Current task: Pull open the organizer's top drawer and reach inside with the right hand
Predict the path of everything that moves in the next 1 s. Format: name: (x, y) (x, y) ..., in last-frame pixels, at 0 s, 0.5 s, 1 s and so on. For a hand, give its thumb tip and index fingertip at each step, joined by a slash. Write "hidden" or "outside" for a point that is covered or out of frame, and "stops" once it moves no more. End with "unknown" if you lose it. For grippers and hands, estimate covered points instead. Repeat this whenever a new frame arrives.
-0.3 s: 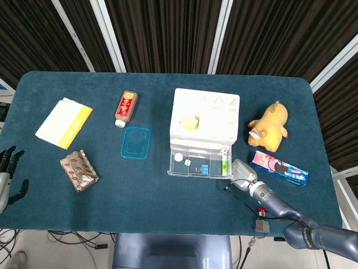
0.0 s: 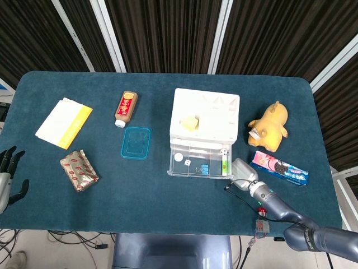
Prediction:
right hand: (235, 177)/(236, 169) (248, 170)/(248, 154) (295, 168)/(296, 139)

